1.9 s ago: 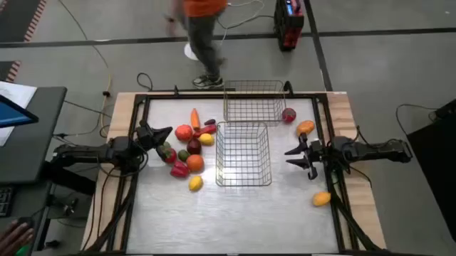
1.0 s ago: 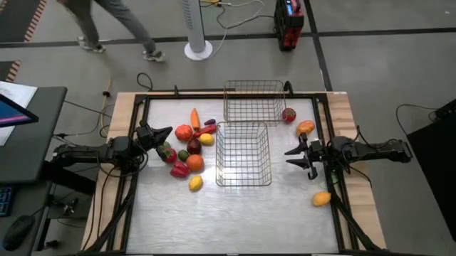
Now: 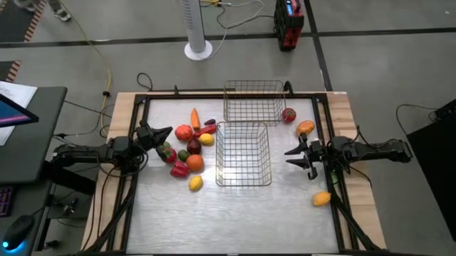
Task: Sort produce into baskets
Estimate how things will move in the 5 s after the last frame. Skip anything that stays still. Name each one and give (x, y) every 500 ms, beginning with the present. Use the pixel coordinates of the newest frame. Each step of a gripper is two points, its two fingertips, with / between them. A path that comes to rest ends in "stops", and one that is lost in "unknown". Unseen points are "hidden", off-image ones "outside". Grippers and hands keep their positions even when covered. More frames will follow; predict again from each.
robot's left gripper: (173, 128)/(173, 128) (173, 128)/(173, 128) (172, 128)/(172, 128) (173, 128)/(173, 128) (165, 119)/(165, 119) (175, 116)/(175, 116) (180, 123)/(183, 124) (179, 141)/(185, 146) (184, 154)/(189, 162) (199, 153)/(201, 165) (197, 156)/(197, 170)
robot's right gripper: (286, 161)/(284, 154) (286, 161)/(284, 154) (286, 161)/(284, 154) (285, 156)/(284, 148) (303, 134)/(299, 129) (311, 116)/(306, 114) (291, 118)/(291, 115) (278, 123)/(283, 114) (270, 127)/(275, 117) stops

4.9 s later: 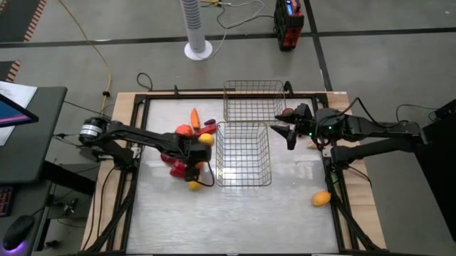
orange: (195, 163) (197, 157) (213, 147) (234, 146) (242, 153) (249, 149) stops
yellow lemon: (195, 183) (196, 183) (196, 183) (195, 183) (195, 183) (195, 183) (195, 183) (195, 183) (210, 165) (237, 154) (247, 165)
robot's left gripper: (197, 155)/(198, 170) (194, 156)/(194, 169) (217, 134)/(222, 147) (235, 132)/(242, 145) (203, 155)/(209, 171) (191, 171)/(197, 186) (192, 172)/(198, 186) (193, 173)/(195, 183) (207, 158)/(210, 166) (235, 154)/(238, 162) (235, 147)/(239, 160)
robot's right gripper: (271, 126)/(276, 117) (271, 126)/(276, 117) (271, 122)/(277, 113) (272, 120)/(277, 112) (272, 121)/(277, 113) (271, 121)/(277, 113) (272, 122)/(277, 114) (272, 123)/(277, 114) (272, 122)/(277, 114) (272, 128)/(277, 119) (277, 137)/(281, 127)

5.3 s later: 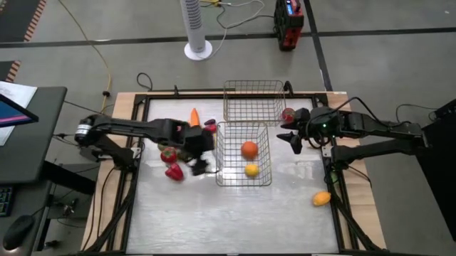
red bell pepper: (175, 172) (175, 172) (175, 172) (186, 156) (209, 127) (231, 97) (254, 108) (264, 114) stops
robot's left gripper: (206, 149)/(208, 164) (176, 161)/(172, 176) (180, 166)/(172, 181) (182, 164)/(178, 176) (204, 124)/(206, 136) (228, 83)/(237, 91) (232, 90)/(243, 97) (216, 90)/(224, 99) (201, 97)/(209, 103) (190, 111)/(201, 113) (190, 117)/(201, 120)
robot's right gripper: (277, 136)/(281, 126) (277, 134)/(281, 125) (276, 132)/(281, 123) (276, 132)/(281, 122) (276, 131)/(281, 122) (274, 128)/(279, 119) (274, 129)/(279, 120) (276, 120)/(282, 113) (278, 113)/(285, 107) stops

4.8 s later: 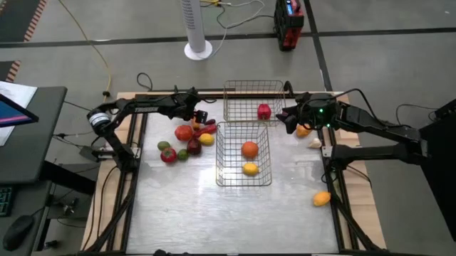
orange carrot: (195, 119) (195, 121) (206, 116) (207, 118) (206, 119) (205, 118) (203, 111) (216, 97) (227, 84) (236, 95) (252, 110)
robot's left gripper: (190, 115)/(200, 117) (192, 118)/(198, 120) (206, 101)/(207, 101) (202, 111)/(207, 116) (201, 117)/(209, 125) (201, 120)/(205, 123) (199, 113)/(202, 116) (211, 103)/(214, 106) (223, 91)/(227, 94) (233, 91)/(236, 94) (237, 91)/(244, 97)

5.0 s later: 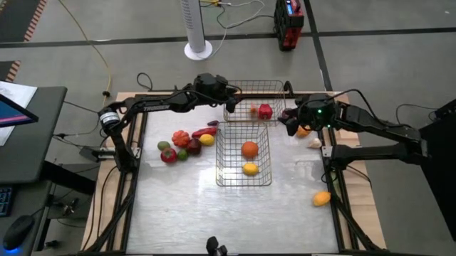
orange carrot: (252, 110) (240, 118) (240, 117) (238, 117) stops
red tomato: (289, 115) (289, 115) (289, 115) (289, 115) (288, 116) (287, 117) (289, 115) (273, 119) (265, 110) (256, 124) (236, 145)
robot's left gripper: (237, 91)/(244, 97) (228, 85)/(234, 94) (217, 84)/(224, 93) (206, 85)/(213, 95) (204, 85)/(211, 95) (203, 84)/(210, 94) (204, 81)/(212, 90) (203, 79)/(212, 87) (205, 81)/(213, 89) stops
robot's right gripper: (278, 118)/(285, 112) (288, 121)/(295, 114) (290, 126)/(297, 113) (286, 121)/(292, 108) (285, 123)/(291, 111) (284, 124)/(289, 114) (288, 123)/(294, 112) (274, 130)/(277, 117) (263, 117)/(267, 101) (256, 134)/(258, 119) (278, 135)/(282, 119)

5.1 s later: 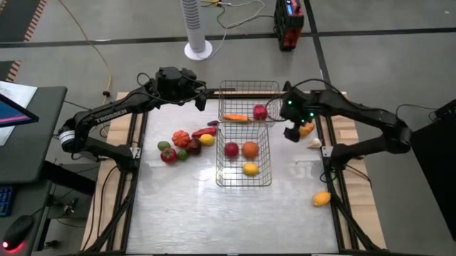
red tomato: (231, 149) (237, 141) stops
orange-brown potato: (305, 128) (305, 128) (305, 128) (310, 128) (291, 125) (266, 129) (254, 130) (264, 97) (256, 101) stops
robot's right gripper: (284, 134)/(289, 120) (297, 137)/(303, 122) (302, 138)/(303, 123) (305, 137)/(306, 124) (283, 132)/(287, 120) (257, 125)/(257, 117) (253, 130)/(254, 121) (258, 100)/(268, 91) (269, 110)/(280, 99) (298, 148)/(305, 134) (310, 151)/(313, 136)

